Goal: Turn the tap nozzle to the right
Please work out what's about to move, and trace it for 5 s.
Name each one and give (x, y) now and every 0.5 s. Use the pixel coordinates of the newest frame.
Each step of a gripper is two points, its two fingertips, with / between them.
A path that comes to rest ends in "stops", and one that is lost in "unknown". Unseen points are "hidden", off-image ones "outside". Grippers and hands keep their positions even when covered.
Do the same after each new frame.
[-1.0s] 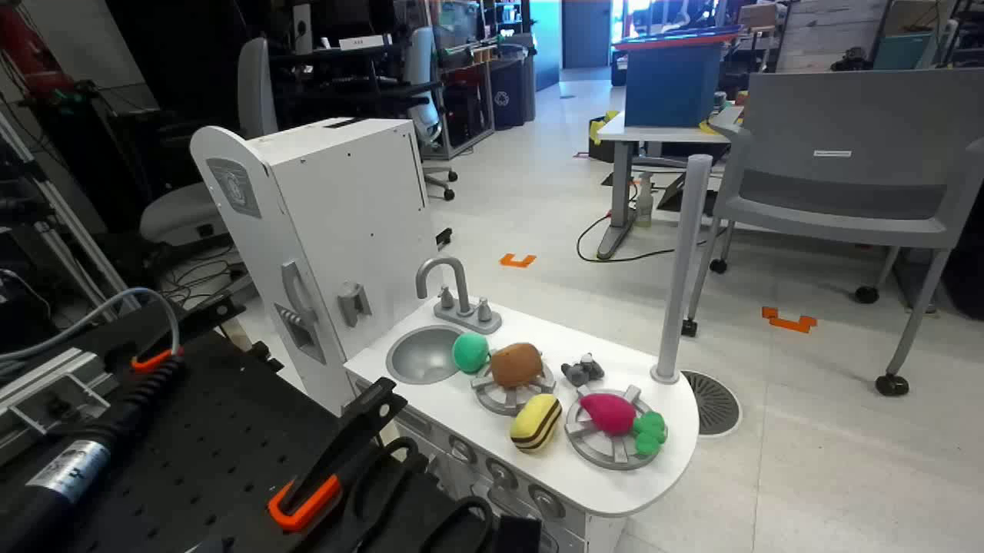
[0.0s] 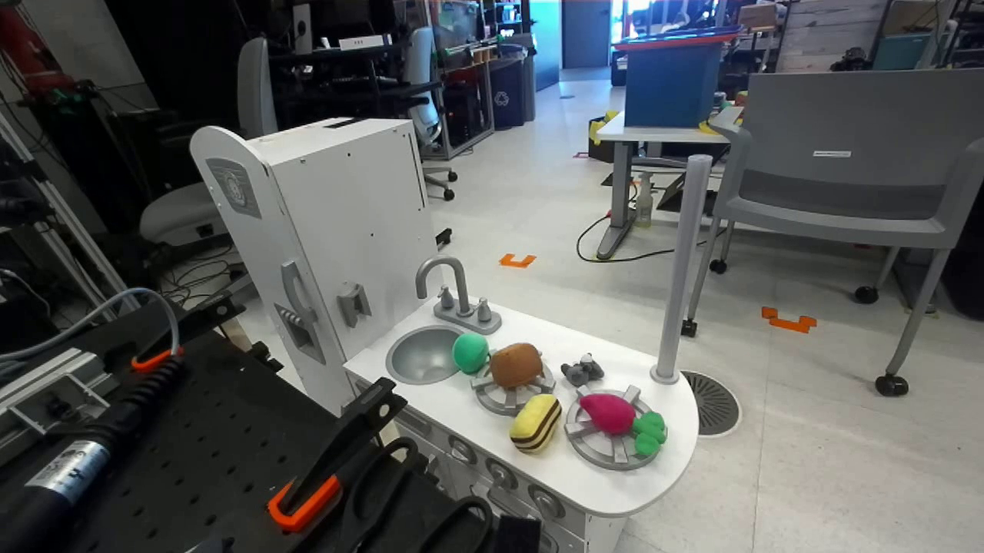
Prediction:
gray curved tap nozzle: (446, 280) (446, 280) (446, 280) (446, 280) (446, 280) (446, 280) (446, 280) (452, 282) (459, 283) (464, 285) (469, 286)
gripper: outside (384, 58)/(328, 76) (435, 206)/(391, 198) (450, 265)/(411, 253) (449, 283)/(412, 271) (449, 289)/(412, 279) (453, 287)/(419, 280) (456, 290)/(443, 287) (468, 291)/(465, 291) (476, 290)/(473, 289) (491, 294)/(470, 291)

